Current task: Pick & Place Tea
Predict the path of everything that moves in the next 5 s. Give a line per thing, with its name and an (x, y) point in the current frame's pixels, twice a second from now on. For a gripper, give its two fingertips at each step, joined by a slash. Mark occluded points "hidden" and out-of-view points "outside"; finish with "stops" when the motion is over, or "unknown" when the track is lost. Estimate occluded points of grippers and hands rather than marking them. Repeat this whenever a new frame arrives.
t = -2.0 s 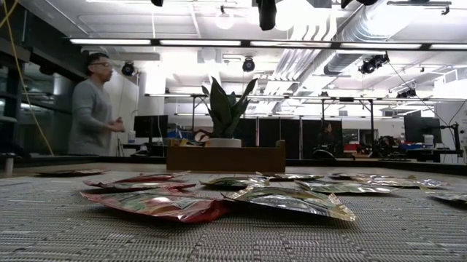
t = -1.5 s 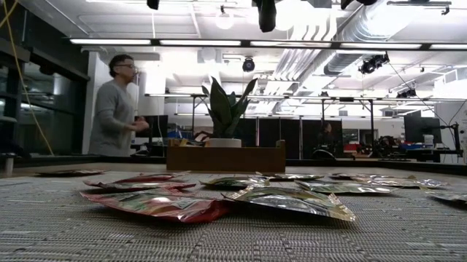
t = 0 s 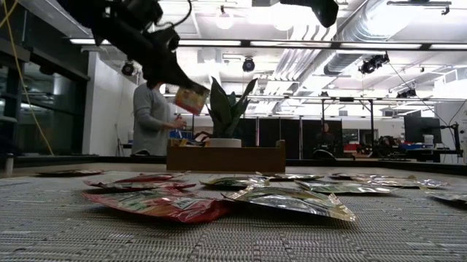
yellow-orange tea packet: (191, 98) (197, 114) (198, 128) (194, 136) (192, 139) (191, 140) (192, 140) (191, 146) stops
robot's left gripper: (193, 86)/(193, 86) (204, 106)/(204, 106) (201, 114)/(201, 114) (199, 123)/(199, 123) (196, 126)/(196, 126) (195, 128)/(195, 128) (196, 126)/(197, 125) (193, 129)/(199, 123) (195, 109)/(200, 102) (197, 80)/(199, 72) (171, 84)/(174, 77)
robot's right gripper: outside outside/(279, 5) outside/(282, 10) outside/(282, 9) outside/(281, 8) outside/(281, 8) outside/(281, 8) outside/(281, 8) (288, 16)/(289, 27) (289, 43)/(290, 55) (285, 49)/(286, 61)

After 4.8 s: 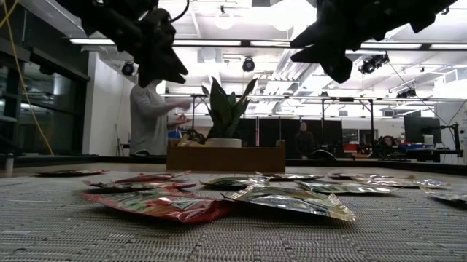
robot's left gripper: (185, 81)/(187, 73) (156, 79)/(159, 71) (107, 79)/(110, 71) (90, 90)/(92, 81) (89, 92)/(91, 83) (89, 92)/(91, 83) (89, 92)/(91, 83) (89, 92)/(90, 83) (64, 110)/(68, 102) (82, 100)/(90, 91) (45, 135)/(61, 125)
robot's right gripper: (290, 46)/(290, 58) (240, 42)/(241, 54) (168, 56)/(171, 63) (124, 86)/(124, 86) (91, 146)/(91, 146) (95, 152)/(95, 152) (98, 153)/(98, 153) (98, 172)/(98, 172) (107, 185)/(107, 185) stops

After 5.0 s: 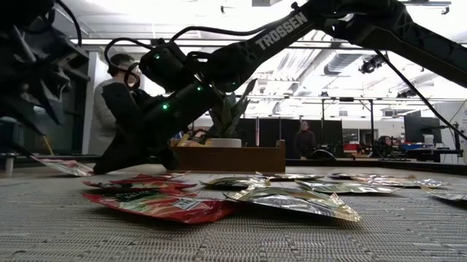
red tea packet: (65, 167) (64, 167) (63, 167) (63, 167) (63, 167) (63, 168) (63, 169) (72, 163) (74, 143) (73, 114) (84, 100)
robot's left gripper: (45, 135)/(61, 125) (28, 155)/(47, 145) (23, 157)/(43, 147) (30, 164)/(50, 154) (28, 171)/(48, 161) (43, 166)/(44, 166) (40, 166)/(40, 166) (51, 154)/(51, 154) (47, 142)/(47, 142) (41, 105)/(41, 105) (51, 83)/(51, 83)
robot's right gripper: (104, 184)/(104, 184) (102, 183)/(102, 183) (101, 183)/(101, 183) (100, 182)/(101, 182) (100, 182)/(100, 182) (100, 182)/(100, 182) (96, 176)/(96, 176) (105, 170)/(105, 170) (125, 141)/(125, 141) (142, 55)/(142, 55) (141, 28)/(141, 29)

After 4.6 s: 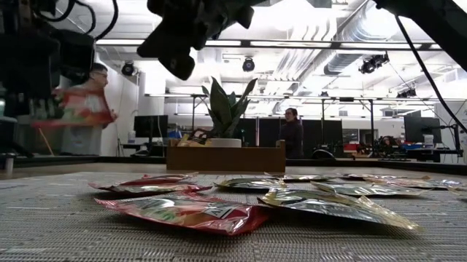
red tea packet: (73, 108) (87, 98) (102, 82) (118, 69) (125, 70) (127, 72) (127, 73) (126, 70) (128, 68) (142, 93) (163, 41)
robot's left gripper: (45, 97)/(45, 97) (55, 85)/(55, 85) (93, 68)/(93, 68) (103, 59)/(103, 59) (110, 60)/(110, 60) (112, 61)/(112, 61) (113, 61)/(113, 61) (116, 55)/(116, 55) (115, 56)/(115, 56) (127, 47)/(131, 39) (126, 31)/(134, 20)
robot's right gripper: (142, 47)/(142, 47) (141, 26)/(140, 30) (140, 36)/(138, 56) (135, 30)/(134, 50) (140, 40)/(139, 56) (147, 52)/(147, 67) (153, 62)/(154, 75) (155, 69)/(155, 69) (154, 66)/(154, 66) (163, 78)/(163, 78) (180, 31)/(180, 31)

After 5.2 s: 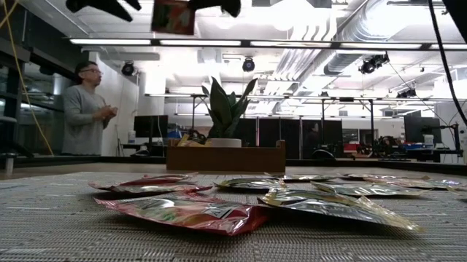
red tea packet: (174, 17) (196, 2) hidden hidden hidden hidden hidden hidden hidden (233, 22) (237, 53)
robot's left gripper: (134, 21)/(142, 11) (139, 25)/(148, 16) (147, 15)/(156, 5) outside outside outside outside outside outside outside (242, 58)/(242, 58)
robot's right gripper: (191, 6)/(191, 6) outside outside outside outside outside outside outside outside outside outside

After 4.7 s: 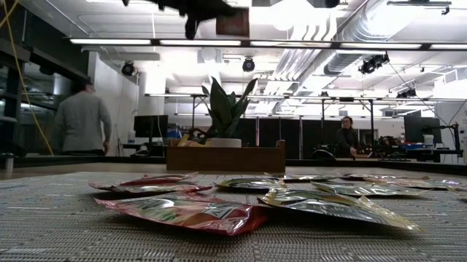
red tea packet: (233, 22) (239, 68) (240, 103) (232, 108) (230, 120) (227, 132) (227, 141) (226, 146) stops
robot's left gripper: (235, 13)/(235, 13) (246, 76)/(246, 76) (248, 90)/(248, 90) (240, 86)/(240, 86) (234, 112)/(234, 112) (234, 123)/(234, 123) (233, 127)/(233, 126) (232, 126)/(236, 121) (231, 91)/(231, 89) (207, 82)/(208, 82) (182, 71)/(182, 71)

